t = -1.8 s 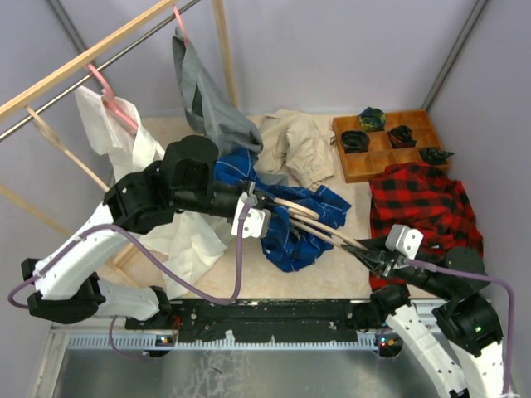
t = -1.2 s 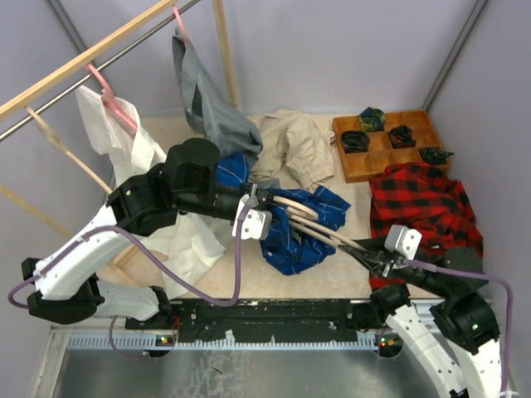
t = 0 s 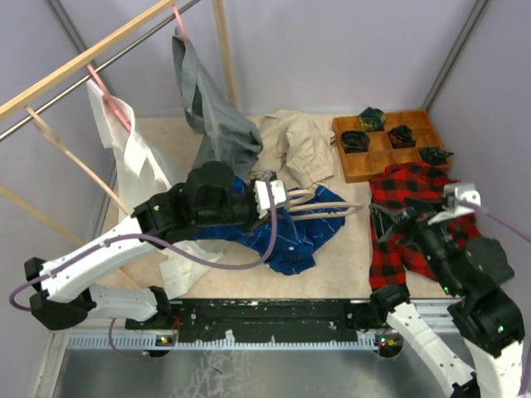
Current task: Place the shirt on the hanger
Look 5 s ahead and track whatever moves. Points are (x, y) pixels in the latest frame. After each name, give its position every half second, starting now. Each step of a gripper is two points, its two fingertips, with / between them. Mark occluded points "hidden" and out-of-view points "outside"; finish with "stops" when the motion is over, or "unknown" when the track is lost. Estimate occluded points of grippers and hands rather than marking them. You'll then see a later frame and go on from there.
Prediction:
blue plaid shirt: (274, 226) (275, 232) (277, 232) (275, 225) (273, 219) (272, 217) (270, 217) stops
beige hanger: (283, 215) (276, 232) (276, 232) (268, 210) (267, 192) (269, 187) (268, 187) (268, 187) (268, 186) stops
robot's left gripper: (287, 212)/(288, 215) (291, 228)/(293, 230) (288, 223)/(290, 224) (282, 197)/(284, 199) (275, 169)/(277, 170) (277, 168)/(279, 169) (277, 171)/(279, 172) (278, 172)/(280, 174) (279, 174)/(281, 175) (279, 169)/(281, 171) (278, 169)/(280, 171)
robot's right gripper: (372, 201)/(403, 195) (347, 207)/(376, 215) (332, 219)/(359, 225) (345, 213)/(372, 220) (332, 220)/(355, 227) (317, 213)/(331, 222) (299, 213)/(314, 216) (293, 209)/(307, 208) (296, 208)/(310, 206) (308, 207)/(324, 208) (314, 206)/(321, 212)

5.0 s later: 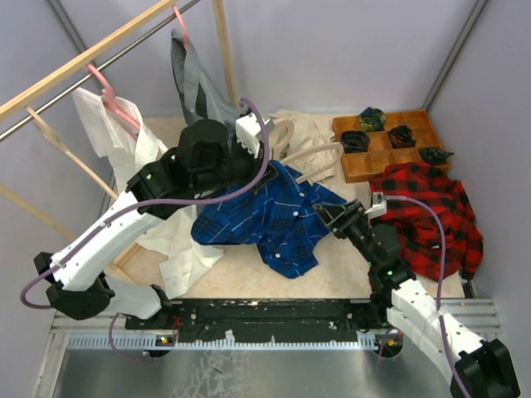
blue plaid shirt: (268, 216) (268, 216) (265, 217) (263, 219) (265, 218) (268, 216) (271, 215) (275, 212) (279, 210) (281, 207) (283, 203)
robot's left gripper: (278, 169)/(280, 171) (280, 170)/(282, 172) (274, 170)/(276, 171) (265, 175)/(267, 177) (264, 181)/(266, 183) (262, 182)/(264, 184) (260, 182)/(262, 184) (264, 178)/(266, 180) (274, 185)/(275, 187) (277, 184)/(279, 186) (276, 170)/(278, 172)
robot's right gripper: (315, 204)/(321, 211) (315, 200)/(320, 207) (315, 198)/(315, 198) (323, 181)/(323, 181) (340, 162)/(340, 162) (350, 146)/(350, 146) (360, 143)/(360, 143) (350, 152)/(350, 152) (345, 142)/(345, 142) (318, 150)/(318, 150) (321, 173)/(321, 173)

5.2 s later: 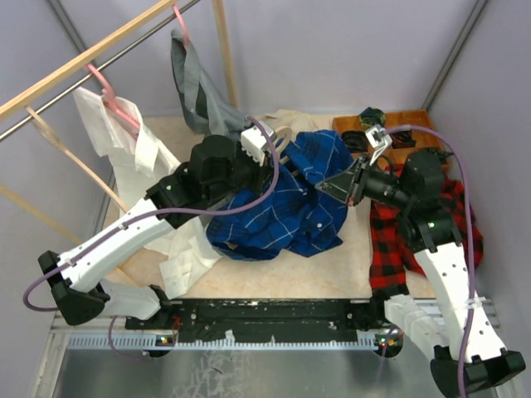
blue plaid shirt: (284, 201) (285, 202) (283, 207) (278, 215) (276, 223) (277, 227) (275, 230) (274, 234) (274, 235) (278, 233) (285, 224)
beige hanger: (277, 176) (277, 175) (274, 182) (272, 195) (272, 207) (274, 213) (273, 223) (272, 232) (273, 227) (278, 216) (288, 198)
white collared shirt: (154, 188) (154, 188) (154, 189) (154, 190) (154, 190) (154, 190) (154, 190) (154, 189) (153, 188) (152, 184) (151, 177)
robot's left gripper: (278, 167)/(280, 169) (282, 166)/(284, 168) (272, 181)/(273, 183) (272, 194)/(274, 196) (274, 206)/(274, 209) (274, 214)/(274, 217) (272, 224)/(272, 227) (272, 234)/(272, 237) (273, 230)/(273, 233) (271, 202)/(275, 225) (259, 174)/(276, 201)
robot's right gripper: (316, 184)/(316, 184) (291, 205)/(291, 205) (342, 193)/(363, 185) (345, 197)/(369, 182) (322, 223)/(339, 194) (315, 243)/(322, 212) (322, 240)/(329, 210) (315, 241)/(318, 222) (305, 239)/(305, 239) (310, 228)/(310, 227) (317, 213)/(318, 212)

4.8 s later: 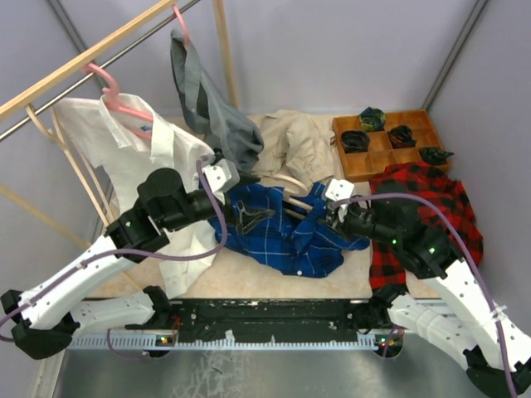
blue plaid shirt: (284, 227) (287, 218) (291, 213) (299, 215) (321, 225) (327, 223) (325, 218) (332, 210) (333, 210) (325, 224) (320, 234)
beige hanger: (286, 203) (290, 187) (295, 179) (306, 183) (335, 192) (344, 188) (341, 179) (353, 170) (353, 173) (339, 197) (332, 215)
white collared shirt: (152, 179) (150, 174) (153, 168) (158, 164) (163, 166) (166, 166) stops
robot's left gripper: (262, 180)/(275, 211) (267, 166)/(289, 188) (282, 168)/(297, 180) (297, 179)/(297, 179) (326, 182)/(326, 182) (327, 152)/(327, 152) (311, 146)/(311, 146) (292, 141)/(304, 155) (282, 136)/(305, 165) (258, 141)/(276, 184) (285, 185)/(284, 221)
robot's right gripper: (316, 216)/(316, 216) (315, 204)/(316, 203) (315, 203)/(316, 202) (324, 210)/(325, 210) (354, 222)/(355, 222) (367, 221)/(367, 221) (365, 210)/(366, 210) (380, 194)/(381, 194) (372, 195)/(373, 195) (363, 218)/(364, 217) (359, 239)/(360, 238)

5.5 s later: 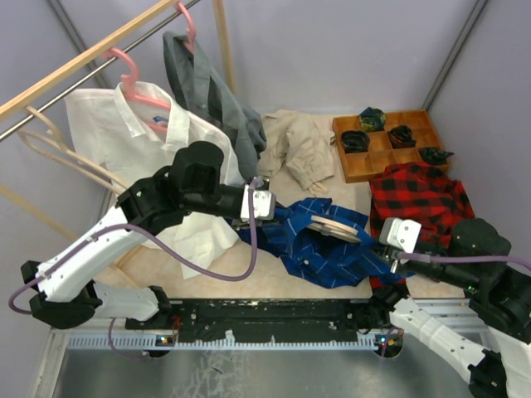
blue plaid shirt: (317, 243) (314, 243) (309, 235) (308, 232) (308, 230) stops
beige hanger: (326, 228) (324, 227) (315, 205) (312, 197) (312, 192) (309, 187) (307, 185) (309, 186) (309, 187) (308, 189) (307, 192)
robot's left gripper: (286, 210)/(284, 223) (283, 221)/(283, 222) (279, 211)/(280, 212) (278, 207)/(279, 209) (279, 206)/(279, 207) (278, 202)/(279, 203) (278, 201)/(279, 202) (280, 203)/(281, 204) (281, 204)/(281, 205) (278, 206)/(279, 208) (271, 207)/(272, 208)
robot's right gripper: (359, 241)/(359, 240) (355, 242)/(359, 230) (360, 232)/(380, 207) (360, 210)/(392, 197) (360, 208)/(392, 197) (357, 206)/(390, 199) (346, 202)/(374, 195) (331, 185)/(350, 182) (340, 175)/(351, 174) (350, 169)/(350, 169) (343, 180)/(345, 179)

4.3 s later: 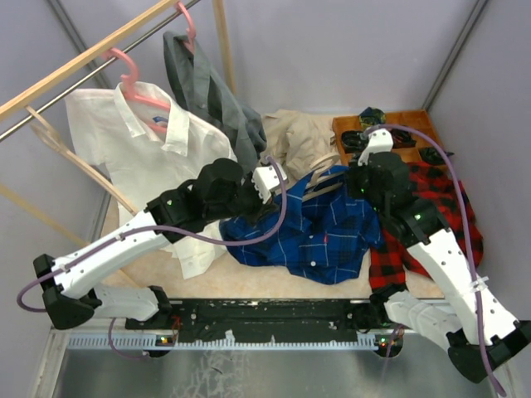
blue plaid shirt: (306, 227) (304, 228) (303, 231) (301, 236) (296, 243) (293, 246) (293, 247) (297, 246) (303, 237) (309, 225) (314, 218)
beige hanger: (309, 188) (308, 191) (306, 199) (304, 215) (301, 240) (302, 250) (302, 251) (304, 244) (311, 222) (322, 199) (333, 189)
robot's left gripper: (279, 205)/(280, 206) (276, 208)/(276, 209) (273, 205)/(273, 206) (264, 227)/(265, 228) (259, 249)/(259, 250) (263, 254)/(263, 255) (263, 254)/(263, 256) (262, 230)/(261, 251) (248, 193)/(260, 230) (195, 163)/(227, 182) (156, 162)/(192, 164)
robot's right gripper: (348, 173)/(348, 173) (353, 169)/(353, 169) (336, 201)/(349, 192) (357, 216)/(380, 196) (352, 261)/(364, 233) (344, 271)/(349, 247) (344, 264)/(346, 254) (343, 257)/(343, 256) (346, 244)/(346, 243) (359, 222)/(359, 221) (363, 220)/(363, 219)

